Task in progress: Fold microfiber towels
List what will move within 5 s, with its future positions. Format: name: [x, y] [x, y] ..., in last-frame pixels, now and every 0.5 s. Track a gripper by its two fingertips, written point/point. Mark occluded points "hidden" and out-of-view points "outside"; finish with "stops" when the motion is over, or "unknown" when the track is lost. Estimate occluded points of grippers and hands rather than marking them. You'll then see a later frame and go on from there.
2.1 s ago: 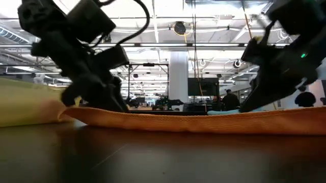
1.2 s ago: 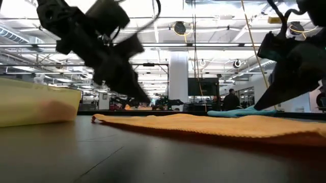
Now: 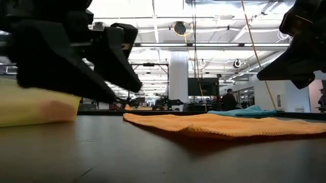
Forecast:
orange microfiber towel: [222, 125] [222, 125] [222, 126] [216, 123] [208, 117] [201, 109] [203, 88] [200, 87] [194, 108] [193, 110] [194, 112]
left gripper: [117, 100]/[140, 90] [155, 112]/[170, 104] [193, 125]/[200, 118] [183, 118]/[187, 112] [141, 98]/[145, 93] [108, 76]/[112, 72] [109, 47]/[113, 44] [120, 50]/[124, 47] [138, 85]/[141, 84] [142, 94]/[145, 93] [147, 93]/[150, 91]
right gripper: [260, 80]/[257, 76] [261, 80]/[258, 77] [262, 81]/[259, 77] [278, 92]/[274, 88] [304, 110]/[300, 105] [319, 115]/[314, 110] [292, 67]/[288, 63] [265, 60]/[261, 56] [246, 94]/[243, 91] [246, 103]/[242, 100] [250, 99]/[247, 96]

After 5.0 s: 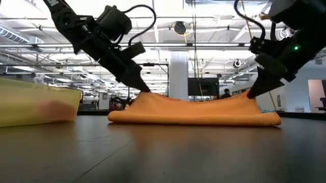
orange microfiber towel: [194, 112] [196, 117] [199, 118] [199, 118] [199, 119] [205, 121] [211, 122] [217, 122] [216, 122] [211, 122] [207, 123]
left gripper: [147, 93]/[150, 91] [144, 110]/[147, 109] [149, 95]/[152, 94] [164, 97]/[167, 95] [148, 110]/[151, 107] [143, 115]/[147, 113] [142, 117]/[147, 115] [146, 122]/[151, 118] [146, 124]/[151, 119] [151, 108]/[156, 104] [141, 105]/[150, 101]
right gripper: [250, 99]/[247, 96] [249, 114]/[246, 112] [244, 104]/[241, 101] [241, 103]/[238, 100] [256, 102]/[253, 99] [265, 110]/[261, 107] [273, 122]/[268, 119] [271, 123]/[267, 119] [272, 111]/[268, 107] [260, 93]/[256, 88] [259, 89]/[254, 84]

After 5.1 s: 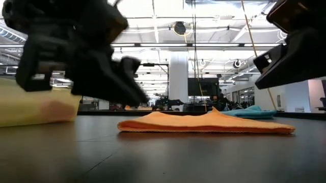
orange microfiber towel: [206, 123] [207, 124] [207, 122] [203, 117] [200, 113] [194, 83] [189, 99] [201, 116] [203, 117] [195, 117] [188, 118]
left gripper: [138, 106]/[148, 101] [130, 123]/[141, 114] [133, 119]/[141, 111] [148, 98]/[151, 93] [141, 90]/[145, 85] [126, 47]/[130, 43] [137, 71]/[140, 68] [146, 95]/[149, 93] [156, 85]/[160, 82] [153, 92]/[157, 89] [148, 98]/[153, 95]
right gripper: [259, 89]/[255, 83] [257, 101]/[244, 96] [264, 116]/[243, 110] [275, 130]/[244, 117] [266, 129]/[257, 121] [253, 55]/[248, 50] [225, 81]/[221, 77] [223, 107]/[220, 104] [216, 99]/[212, 96] [209, 97]/[205, 91] [205, 96]/[200, 88]

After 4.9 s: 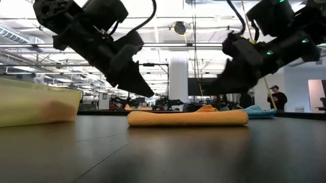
orange microfiber towel: [188, 117] [186, 118] [183, 119] [180, 120] [180, 121] [183, 120] [190, 119] [199, 119] [209, 119] [218, 117] [222, 109]
left gripper: [150, 97]/[154, 94] [141, 104]/[146, 101] [132, 111]/[137, 107] [125, 115]/[131, 111] [128, 106]/[134, 100] [123, 111]/[128, 105] [141, 83]/[145, 79] [154, 82]/[159, 78] [165, 89]/[169, 86] [173, 96]/[176, 93] [168, 99]/[172, 95]
right gripper: [204, 95]/[200, 87] [208, 101]/[203, 95] [211, 107]/[207, 103] [212, 109]/[208, 105] [203, 92]/[198, 88] [215, 112]/[210, 107] [219, 94]/[215, 90] [217, 96]/[210, 91] [215, 106]/[204, 101] [214, 110]/[200, 104] [217, 93]/[205, 85]

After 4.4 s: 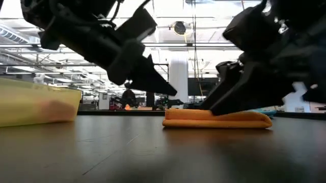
orange microfiber towel: [217, 118] [221, 110] [225, 102] [226, 97] [216, 102] [206, 107] [199, 106] [197, 113] [195, 112] stops
left gripper: [174, 96]/[177, 92] [169, 98]/[173, 95] [164, 101]/[168, 97] [160, 103]/[164, 100] [160, 103]/[164, 100] [159, 103]/[163, 101] [149, 119]/[153, 115] [152, 110]/[156, 107] [154, 85]/[158, 82] [162, 94]/[166, 90] [161, 107]/[165, 103]
right gripper: [213, 114]/[199, 108] [216, 97]/[204, 89] [219, 79]/[209, 69] [219, 68]/[211, 57] [205, 78]/[198, 70] [190, 89]/[186, 84] [182, 88]/[178, 84] [178, 102]/[174, 98] [177, 101]/[173, 97] [176, 95]/[172, 90] [192, 90]/[187, 84]

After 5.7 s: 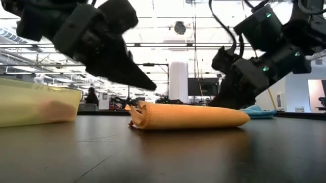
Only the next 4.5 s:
orange microfiber towel: [190, 116] [190, 116] [186, 116] [177, 116] [175, 116] [176, 115] [181, 115] [153, 76] [83, 62] [41, 53]
left gripper: [153, 90]/[157, 86] [153, 106]/[157, 102] [143, 112]/[148, 107] [157, 85]/[163, 81] [167, 102]/[174, 97] [160, 113]/[166, 108] [161, 113]/[165, 110] [130, 46]/[137, 41] [69, 31]/[82, 29] [33, 22]/[49, 22]
right gripper: [210, 110]/[206, 106] [204, 94]/[200, 89] [217, 106]/[213, 101] [220, 74]/[216, 69] [230, 56]/[226, 51] [232, 53]/[229, 48] [233, 54]/[229, 49] [243, 48]/[239, 44] [243, 46]/[239, 41] [242, 44]/[239, 39]

